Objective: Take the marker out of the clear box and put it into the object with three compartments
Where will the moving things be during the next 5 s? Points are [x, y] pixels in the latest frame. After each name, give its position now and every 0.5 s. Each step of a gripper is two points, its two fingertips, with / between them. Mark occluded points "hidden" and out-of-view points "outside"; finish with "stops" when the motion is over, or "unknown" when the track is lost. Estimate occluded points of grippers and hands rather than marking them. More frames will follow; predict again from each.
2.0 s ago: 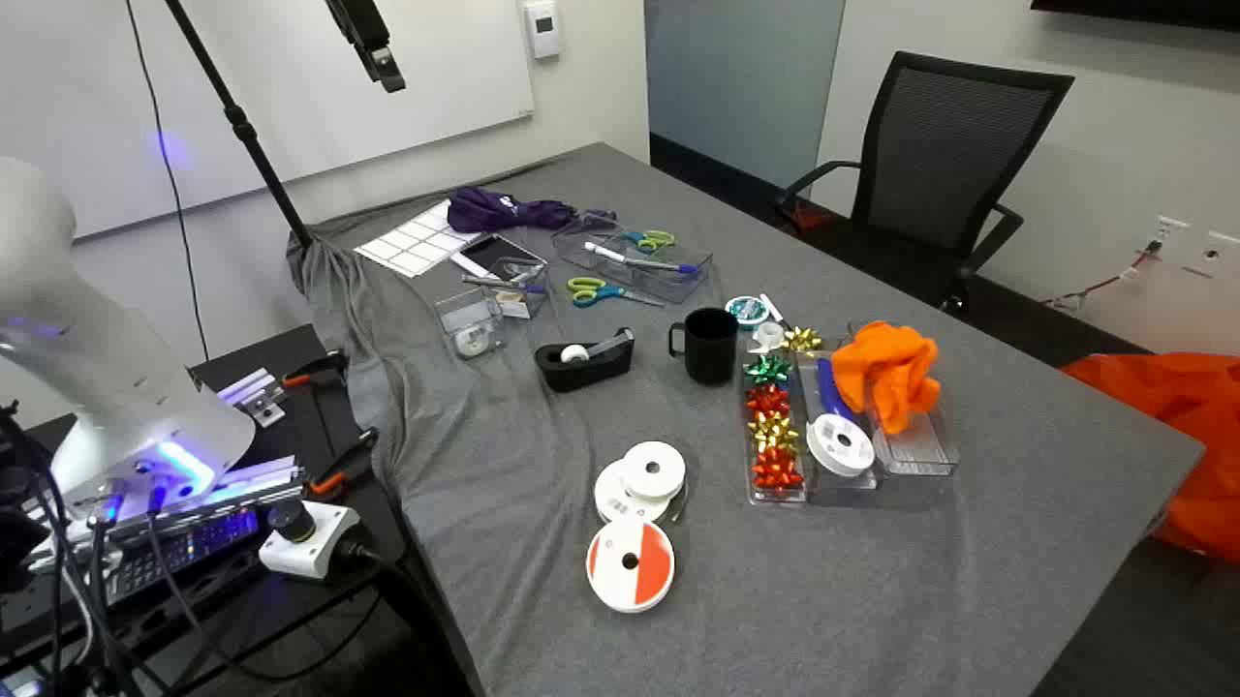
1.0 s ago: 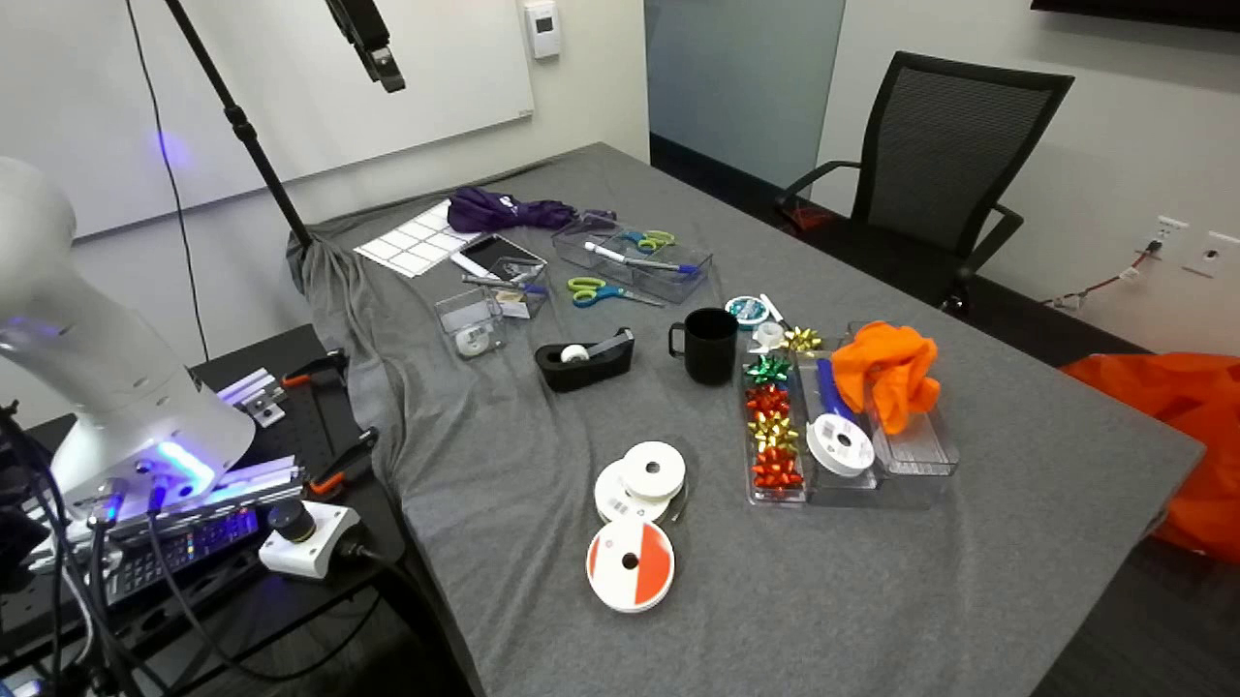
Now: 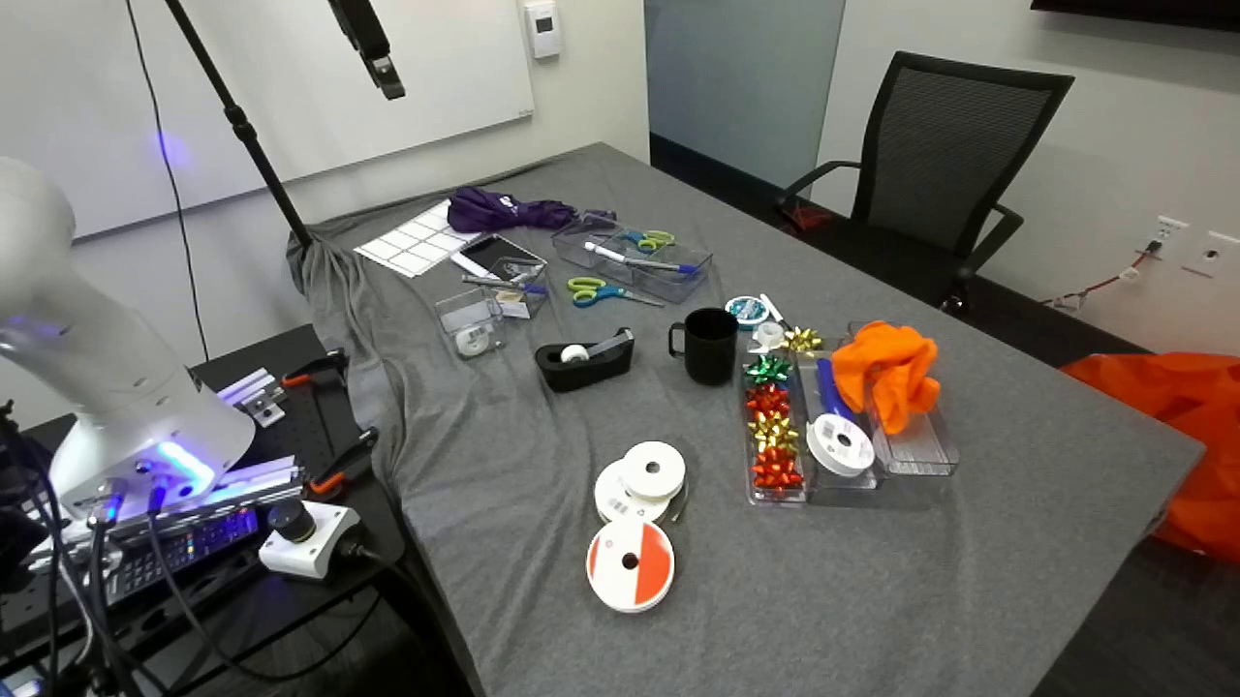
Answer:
gripper: [400, 91]/[387, 82] [436, 131]/[423, 114] [474, 153]/[460, 135] [479, 156]/[465, 137] [498, 209]/[486, 184] [495, 249]/[485, 223] [494, 269]/[487, 248] [493, 275]/[488, 261] [494, 280]/[486, 260] [491, 282]/[485, 269] [491, 287]/[483, 275]

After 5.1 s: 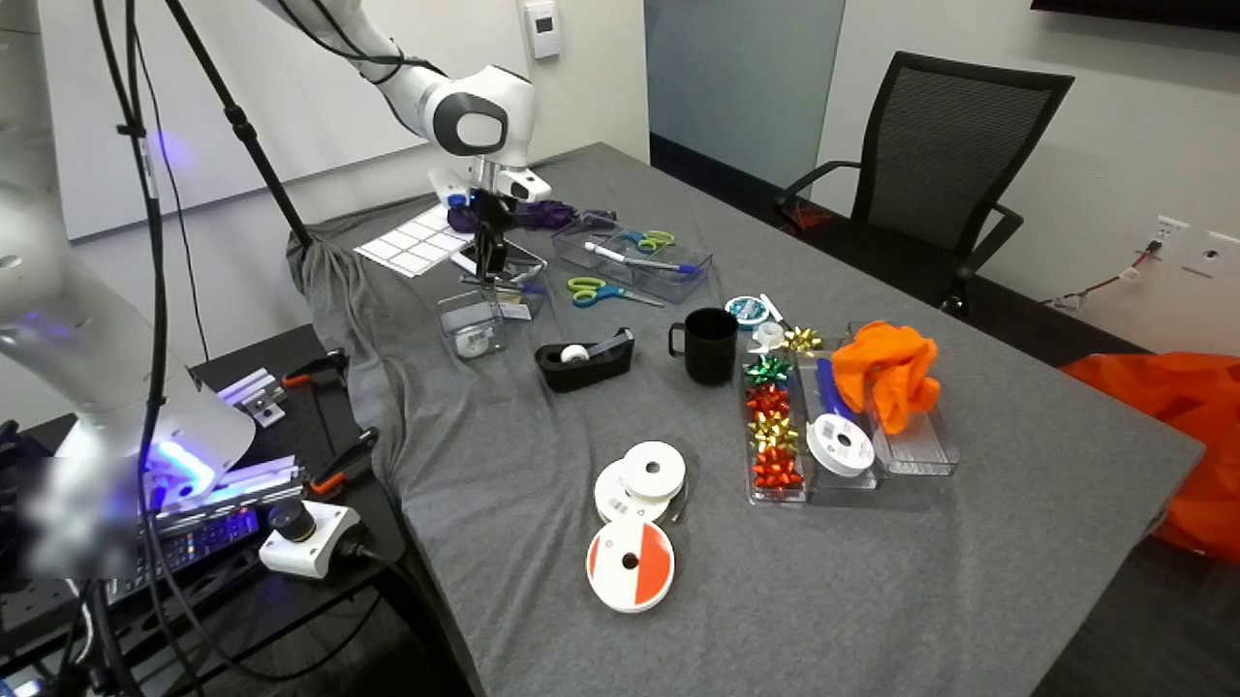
grey marker with blue cap: [502, 285] [505, 276] [509, 265] [515, 246] [532, 213] [569, 200] [584, 212] [599, 225] [614, 234] [628, 238] [629, 243]
gripper: [490, 288]/[484, 276] [489, 284]/[486, 279] [492, 272]/[490, 269] [488, 255]/[487, 251] [506, 217]/[505, 212] [551, 200]/[553, 195] [582, 223]/[585, 219] [587, 232]/[590, 229] [593, 237]/[593, 233] [610, 246]/[607, 242] [611, 250]/[608, 246]

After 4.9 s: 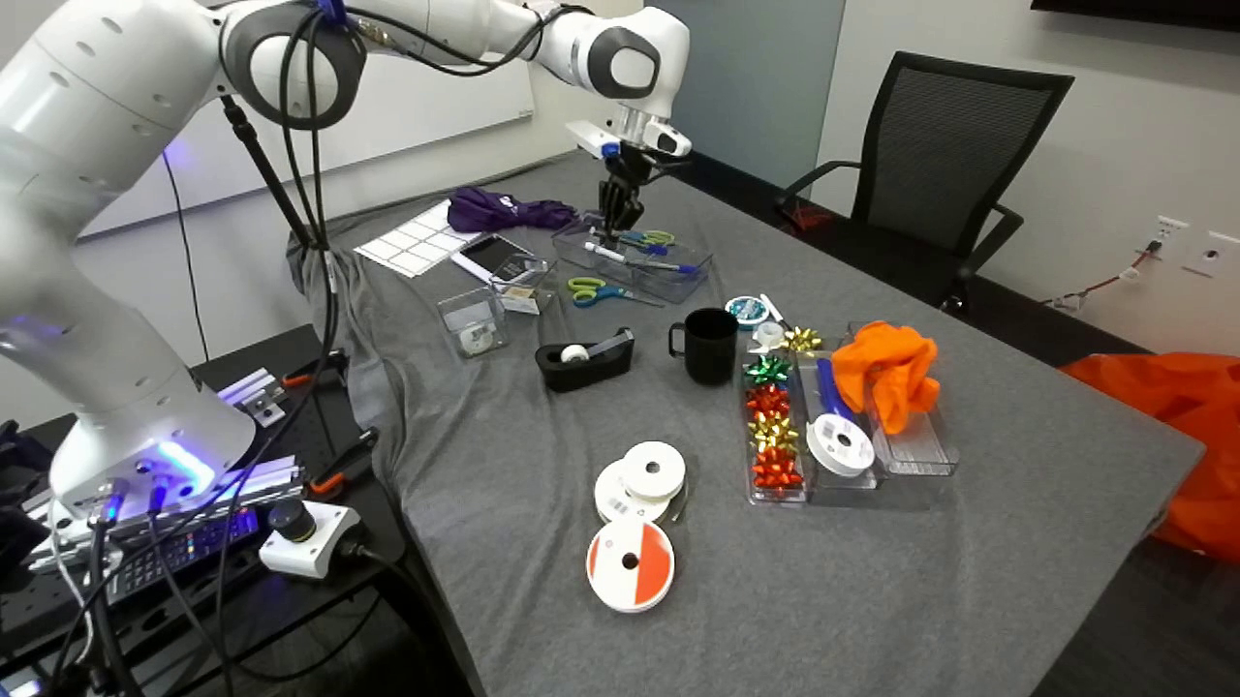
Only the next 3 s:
grey marker with blue cap: [628, 240] [632, 247] [636, 253] [644, 260] [654, 267] stops
gripper: [611, 249]/[608, 245] [611, 250]/[608, 247] [612, 253]/[609, 250] [624, 265]/[621, 261] [634, 266]/[628, 258] [640, 263]/[625, 245] [641, 254]/[625, 235]

